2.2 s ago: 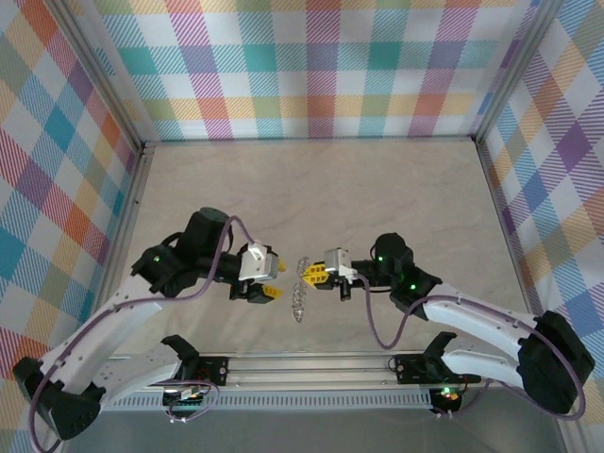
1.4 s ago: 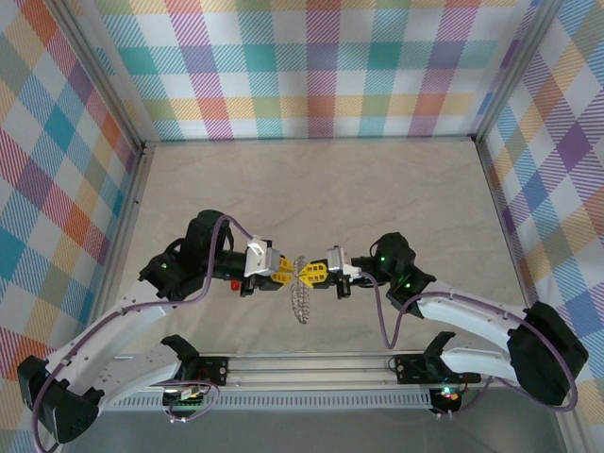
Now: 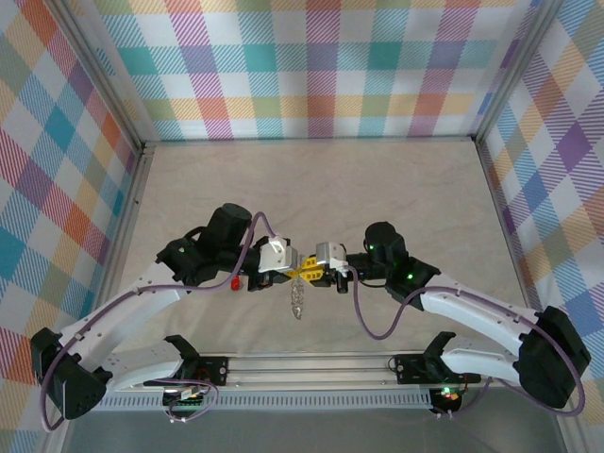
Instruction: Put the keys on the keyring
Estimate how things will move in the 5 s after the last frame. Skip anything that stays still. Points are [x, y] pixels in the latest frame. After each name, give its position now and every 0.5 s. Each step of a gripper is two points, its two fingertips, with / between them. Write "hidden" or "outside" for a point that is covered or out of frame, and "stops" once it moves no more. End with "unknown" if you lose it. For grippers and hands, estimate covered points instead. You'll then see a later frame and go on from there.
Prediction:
robot's left gripper: [297, 273]/[297, 273] [297, 270]/[296, 281] [299, 271]/[298, 280] [296, 274]/[296, 274] [293, 275]/[293, 275] [291, 278]/[291, 278] [283, 269]/[283, 288] [289, 266]/[289, 277] [290, 270]/[290, 277] stops

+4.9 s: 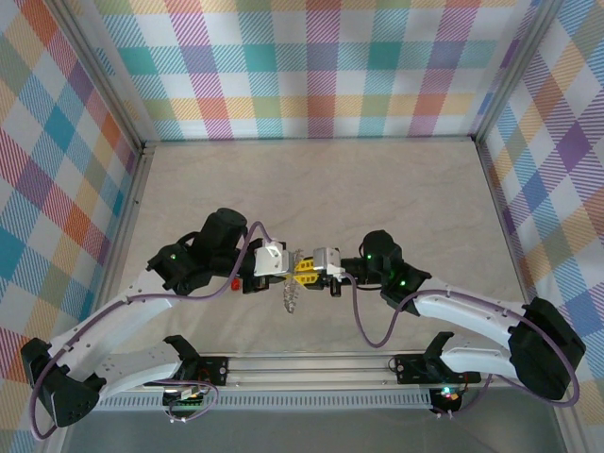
large metal keyring: [293, 281] [294, 284] [294, 286] [290, 282] [286, 278] [279, 274] [253, 250] [222, 217] [218, 222] [214, 224] [225, 230]
red-headed key: [236, 282] [236, 282] [236, 282] [236, 282] [236, 282] [236, 282] [236, 282] [236, 282] [236, 282] [245, 291] [252, 297]
robot's left gripper: [291, 272]/[291, 272] [291, 268]/[291, 274] [292, 267]/[292, 277] [292, 273]/[292, 273] [286, 268]/[286, 269] [275, 259]/[275, 259] [246, 235]/[246, 235] [209, 198]/[209, 198] [202, 203]/[203, 203] [207, 209]/[207, 209] [216, 213]/[216, 213]
robot's right gripper: [294, 277]/[294, 272] [294, 273]/[294, 272] [295, 271]/[295, 271] [294, 272]/[294, 271] [293, 282]/[294, 257] [293, 270]/[299, 244] [281, 288]/[283, 269] [247, 313]/[246, 295] [236, 302]/[235, 281] [250, 307]/[247, 292] [255, 310]/[252, 297]

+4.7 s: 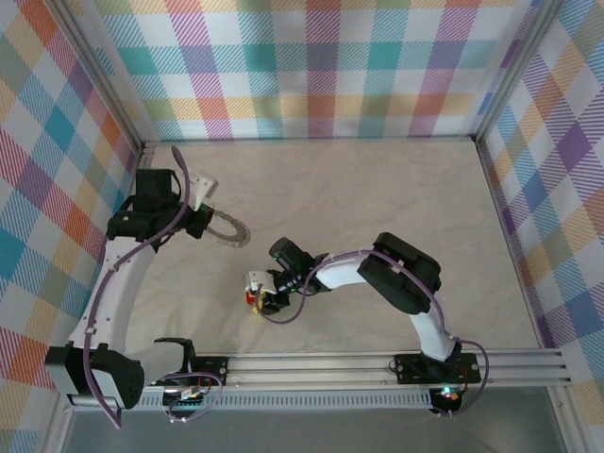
large metal keyring: [226, 227] [225, 232] [234, 235] [240, 238] [240, 238] [238, 238] [243, 242] [255, 254] [268, 267] [279, 275] [287, 280]
red-headed key: [250, 296] [254, 298] [258, 297] [258, 297] [259, 299] [261, 301] hidden hidden [292, 289] [294, 280] [295, 271]
robot's left gripper: [209, 210]/[210, 210] [219, 217]/[220, 217] [227, 221]/[227, 221] [231, 221]/[231, 221] [231, 221]/[231, 221] [231, 221]/[231, 221] [230, 222]/[230, 222] [235, 226]/[235, 226] [260, 249]/[260, 249] [279, 266]/[279, 266] [283, 265]/[283, 265]
robot's right gripper: [254, 310]/[252, 297] [259, 310]/[256, 296] [263, 310]/[259, 296] [267, 307]/[263, 292] [267, 305]/[263, 293] [265, 305]/[263, 299] [263, 301]/[262, 299] [264, 294]/[264, 294] [293, 289]/[293, 289] [301, 271]/[301, 271] [297, 271]/[297, 271]

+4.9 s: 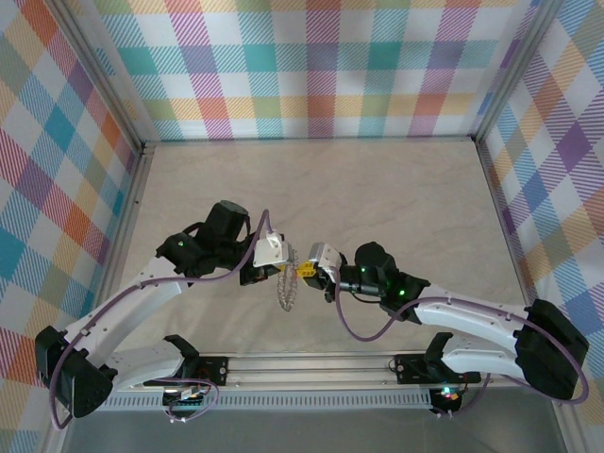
large metal keyring: [288, 280] [286, 279] [286, 275] [287, 270] [293, 264] [296, 268] [299, 276] [301, 279] [303, 275] [297, 275] [307, 275]
red-headed key: [296, 272] [291, 268] [289, 265] [290, 260] [296, 257] [297, 259] [300, 264] [303, 267] [307, 263] stops
robot's left gripper: [284, 265]/[284, 265] [284, 263]/[284, 263] [285, 261]/[285, 261] [287, 258]/[287, 258] [290, 251]/[290, 251] [292, 252]/[292, 252] [298, 262]/[298, 262] [301, 263]/[301, 263] [303, 259]/[303, 259] stops
robot's right gripper: [299, 271]/[299, 271] [289, 265]/[289, 264] [292, 262]/[292, 262] [294, 254]/[294, 254] [301, 252]/[301, 252] [306, 257]/[313, 248] [307, 267]/[309, 257] [307, 264]/[307, 262] [312, 264]/[313, 258] [312, 262]/[312, 262] [310, 267]/[311, 262]

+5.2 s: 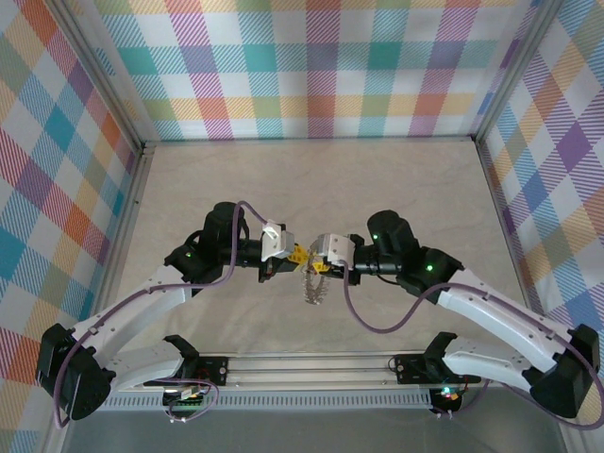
large metal keyring: [315, 275] [312, 270] [309, 271] [311, 278] [313, 282] [313, 284] [314, 281] [313, 281] [305, 280] [304, 280] [316, 281]
robot's left gripper: [308, 259]/[308, 259] [310, 259]/[310, 259] [313, 258]/[313, 259] [312, 263]/[312, 263] [310, 264]/[310, 274] [314, 268]/[314, 271] [315, 269]/[315, 269] [317, 267]/[317, 267] stops
robot's right gripper: [314, 264]/[315, 255] [317, 269]/[319, 257] [313, 265]/[314, 257] [314, 267]/[315, 265] [314, 270]/[314, 269] [315, 272]/[315, 271] [321, 276]/[322, 267] [320, 276]/[321, 269] [320, 273]/[320, 272] [319, 274]/[319, 274] [326, 275]/[328, 265]

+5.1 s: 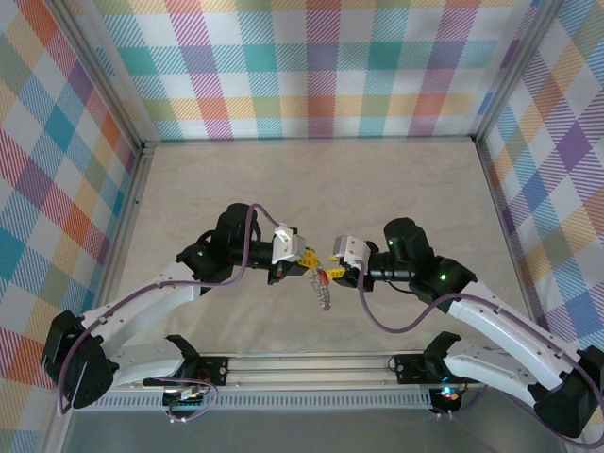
robot's left gripper: [318, 263]/[318, 264] [318, 264]/[318, 264] [319, 264]/[319, 264] [318, 266]/[318, 266] [315, 267]/[315, 267] [319, 269]/[319, 269] [324, 271]/[324, 273] [322, 278]/[322, 278] [323, 276]/[323, 277] [324, 276]/[324, 276] [326, 273]/[326, 273]
robot's right gripper: [327, 272]/[329, 260] [321, 272]/[322, 265] [318, 268]/[318, 266] [320, 268]/[320, 268] [324, 267]/[324, 266] [325, 268]/[325, 267] [326, 271]/[326, 271] [324, 277]/[324, 270] [329, 281]/[329, 268] [332, 276]/[332, 276] [333, 278]/[333, 278]

